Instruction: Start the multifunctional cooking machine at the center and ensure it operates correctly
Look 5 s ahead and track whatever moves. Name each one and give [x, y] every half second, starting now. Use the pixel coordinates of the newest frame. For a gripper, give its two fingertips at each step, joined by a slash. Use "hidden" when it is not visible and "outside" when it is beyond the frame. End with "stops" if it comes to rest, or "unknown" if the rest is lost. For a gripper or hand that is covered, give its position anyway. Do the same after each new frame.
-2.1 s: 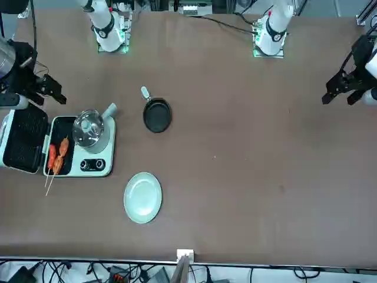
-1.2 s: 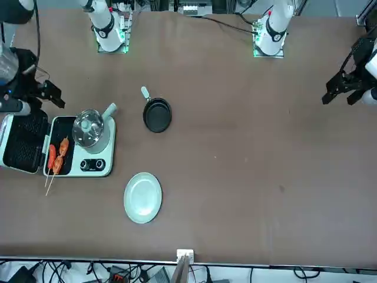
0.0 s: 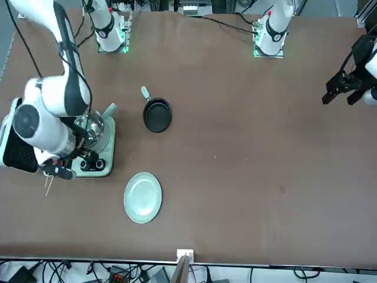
left gripper: [97, 158]/[81, 157] [100, 167]/[88, 159] [102, 168]/[91, 160] [103, 168]/[92, 160] [104, 168]/[94, 160] stops

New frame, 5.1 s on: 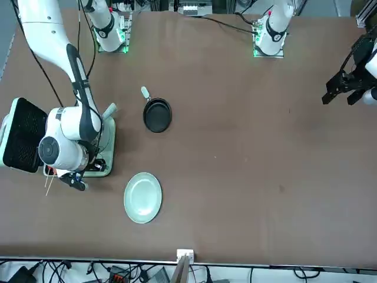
left gripper: [105, 167]/[97, 162] [105, 166]/[96, 163] [105, 163]/[96, 165] [105, 162]/[97, 166] [105, 161]/[97, 167] [104, 159]/[98, 169] [105, 158]/[97, 170] [108, 157]/[99, 170] [92, 152]/[79, 161] [76, 147]/[59, 153] [67, 134]/[47, 138]

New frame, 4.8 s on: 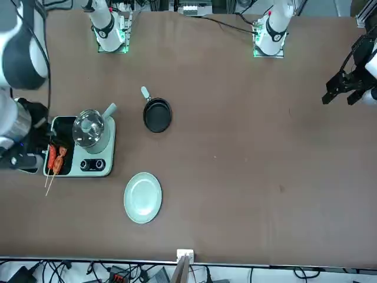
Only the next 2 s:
left gripper: [68, 144]/[50, 149] [65, 124]/[44, 127] [61, 104]/[38, 106] stops

